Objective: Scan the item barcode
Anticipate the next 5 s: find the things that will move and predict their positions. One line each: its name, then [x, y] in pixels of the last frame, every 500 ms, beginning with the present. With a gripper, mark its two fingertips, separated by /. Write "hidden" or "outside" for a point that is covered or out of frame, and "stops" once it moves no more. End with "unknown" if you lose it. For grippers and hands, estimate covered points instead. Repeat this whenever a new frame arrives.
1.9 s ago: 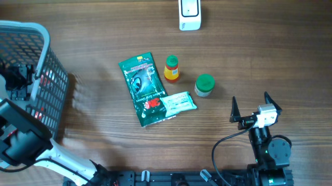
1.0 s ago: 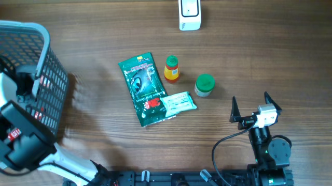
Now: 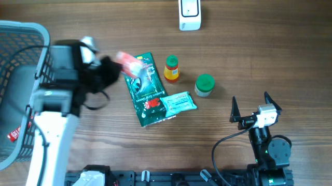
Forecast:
small red and white packet: [129, 64] [191, 99] [203, 106] [202, 100] [201, 98] stops
red coffee stick sachet: [25, 126] [25, 126] [25, 126] [25, 126] [25, 126] [25, 126] [25, 126] [25, 126] [25, 126] [23, 111] [36, 81]
jar with green lid: [204, 85] [204, 85] [204, 83] [203, 77] stops
robot's left gripper: [122, 69]/[122, 69] [186, 96]/[186, 96] [200, 103]/[200, 103] [186, 96]/[203, 93] [175, 87]/[196, 87] [49, 46]/[75, 22] outside [22, 130]/[19, 111] [26, 133]/[23, 114] [32, 124]/[32, 124] outside

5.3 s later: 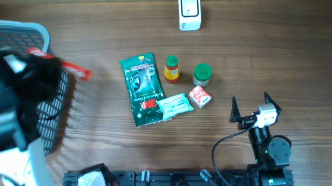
red coffee stick sachet: [60, 64] [116, 84] [142, 94] stops
robot's left gripper: [59, 61]/[59, 61] [133, 85]/[133, 85] [138, 93]/[138, 93] [143, 94]/[145, 92] [140, 90]/[143, 88] [83, 132]/[109, 114] stops
robot's right gripper: [234, 97]/[263, 93] [234, 97]/[263, 93] [234, 97]/[263, 93] [234, 97]/[263, 93] [234, 97]/[263, 93] [234, 97]/[263, 93] [234, 97]/[263, 93] [235, 95]/[264, 91] [231, 97]/[257, 88] [229, 74]/[255, 65] [214, 50]/[236, 54]

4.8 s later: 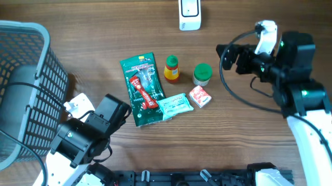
jar with green lid: [202, 74] [202, 74] [206, 77] [211, 79] [219, 88] [223, 92] stops
robot's right gripper: [218, 48]/[241, 48] [207, 60]/[225, 74] [201, 62]/[203, 87] [197, 67]/[199, 82] [213, 96]/[232, 101] [224, 78]/[244, 97] [224, 85]/[227, 103] [220, 90]/[237, 95] [217, 74]/[240, 89] [218, 83]/[234, 100] [218, 88]/[230, 99]

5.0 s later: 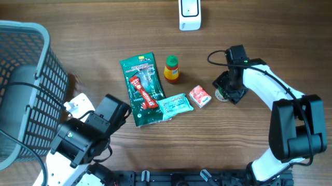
jar with green lid: [225, 91] [215, 100] [216, 104] [223, 68] [211, 24] hidden hidden [331, 92] [331, 100] hidden hidden
robot's right gripper: [218, 88]/[230, 99] [203, 98]/[218, 106] [203, 110]/[216, 117] [209, 74]/[224, 75] [204, 14]/[220, 13] [179, 2]/outside outside outside outside [300, 22]/[314, 42] [188, 88]/[206, 99]

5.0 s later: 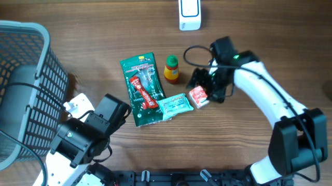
small red and white packet: [200, 97] [199, 96] [194, 90] [190, 101] [188, 87] [190, 48] [195, 18] [186, 6] [227, 6] [299, 63] [328, 85]
robot's right gripper: [188, 88]/[206, 99] [198, 101]/[203, 105] [203, 77]/[204, 77] [193, 113]/[193, 111] [187, 77]/[188, 75] [199, 24]/[199, 25] [192, 24]/[191, 25] [181, 12]/[180, 13] [234, 7]/[234, 8] outside outside

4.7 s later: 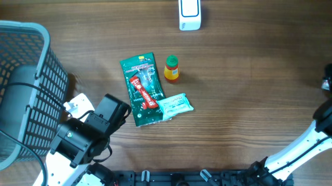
red sauce bottle with green cap: [172, 69] [172, 69] [172, 69] [172, 69] [176, 70] [183, 71] [190, 73] [190, 73] [190, 73] [191, 75] [194, 83]
robot's right gripper: [331, 78]/outside [294, 11]/[306, 36] [193, 33]/[215, 45] [157, 59]/[180, 50] [163, 65]/[178, 58] [180, 66]/[192, 67] [185, 46]/[203, 68] [228, 35]/[240, 60] [194, 59]/[204, 80] [179, 70]/[189, 85] [183, 82]/[192, 94]

